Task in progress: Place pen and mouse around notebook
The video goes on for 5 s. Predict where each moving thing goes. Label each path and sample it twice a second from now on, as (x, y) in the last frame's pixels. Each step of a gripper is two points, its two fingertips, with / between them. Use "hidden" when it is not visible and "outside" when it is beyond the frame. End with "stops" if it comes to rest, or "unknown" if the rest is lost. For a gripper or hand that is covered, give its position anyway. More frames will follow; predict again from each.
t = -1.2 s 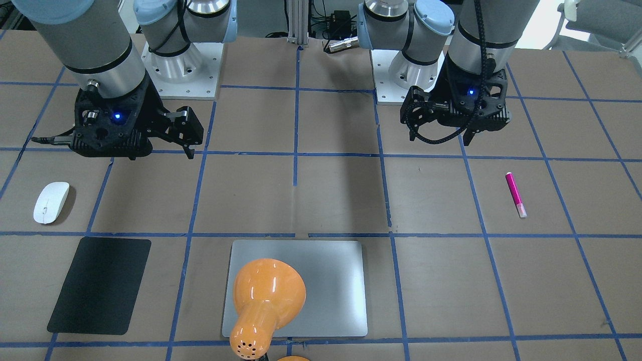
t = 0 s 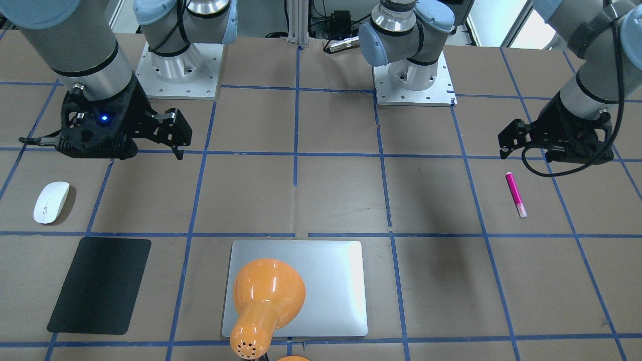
white computer mouse: (51, 203) (51, 203) (51, 203) (51, 203) (51, 203) (52, 205) (60, 221) (72, 243) (88, 274) (93, 277) (95, 277)
pink pen: (516, 195) (516, 195) (516, 195) (516, 195) (516, 195) (514, 195) (492, 198) (454, 201) (382, 206) (333, 203) (310, 202)
robot's left gripper: (542, 159)/(501, 156) (547, 182)/(512, 178) (529, 195)/(498, 189) (530, 195)/(501, 194) (522, 197)/(504, 196) (519, 197)/(513, 197) (514, 195)/(509, 197) (460, 202)/(456, 206) (375, 208)/(372, 213) (315, 201)/(313, 206) (304, 201)/(304, 207)
robot's right gripper: (180, 155)/(128, 155) (116, 177)/(68, 177) (70, 201)/(28, 202) (70, 203)/(31, 205) (72, 199)/(33, 203) (71, 200)/(35, 203) (65, 207)/(39, 209) (93, 241)/(65, 243) (105, 275)/(79, 276) (113, 275)/(77, 277) (111, 263)/(67, 265)

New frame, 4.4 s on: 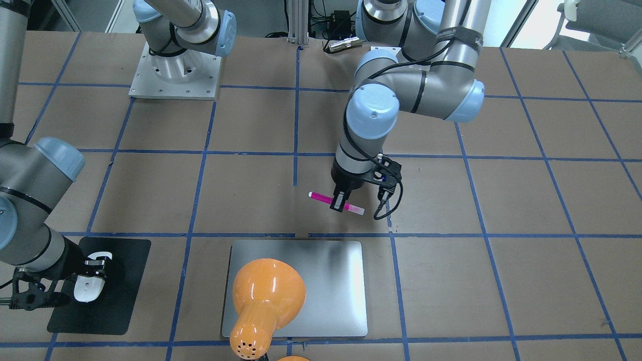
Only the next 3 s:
pink pen: (336, 204) (313, 202) (299, 201) stops
robot's left gripper: (319, 201)/(317, 206) (305, 201)/(304, 207) (299, 199)/(298, 205) (301, 193)/(299, 209) (326, 172)/(313, 203) (395, 144)/(359, 162) (446, 144)/(400, 143)
robot's right gripper: (112, 275)/(79, 277) (110, 267)/(67, 269) (143, 219)/(96, 222) (178, 159)/(128, 160) (189, 143)/(139, 142) (182, 146)/(129, 144) (192, 134)/(139, 134)

